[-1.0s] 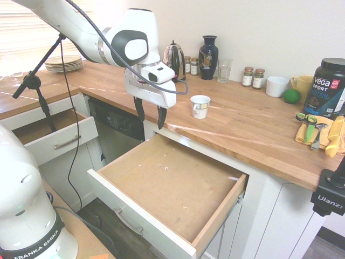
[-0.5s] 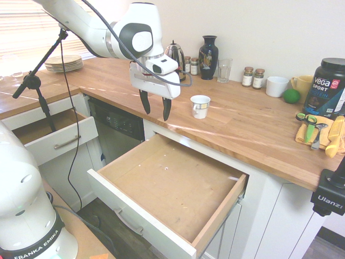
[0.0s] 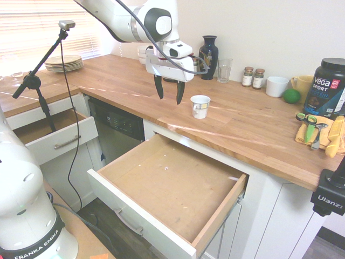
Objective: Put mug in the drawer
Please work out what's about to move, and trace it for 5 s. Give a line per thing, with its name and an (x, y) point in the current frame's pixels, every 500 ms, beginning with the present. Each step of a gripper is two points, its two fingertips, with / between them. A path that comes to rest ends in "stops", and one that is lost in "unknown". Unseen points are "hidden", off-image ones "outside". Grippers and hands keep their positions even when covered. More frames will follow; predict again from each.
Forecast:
white patterned mug: (200, 107) (200, 107) (200, 107) (201, 107) (203, 107) (203, 107) (202, 105) (200, 102) (198, 98) (191, 96) (179, 116)
gripper: (179, 102)/(164, 97) (198, 92)/(183, 88) (204, 101)/(190, 97) (204, 109)/(190, 104) (205, 110)/(191, 105) (204, 110)/(193, 106) (201, 108)/(197, 107) (199, 107)/(199, 107) (198, 98)/(198, 98) (184, 93)/(184, 93) (173, 114)/(173, 114)

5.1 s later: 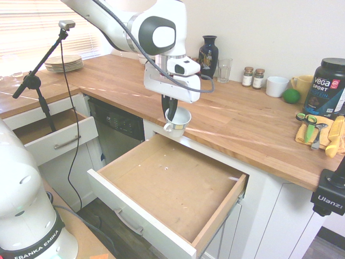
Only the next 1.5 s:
white patterned mug: (177, 121) (167, 160) (168, 176) (170, 191)
gripper: (170, 120)/(170, 120) (160, 157)/(160, 157) (165, 188)/(165, 188) (165, 187)/(165, 187)

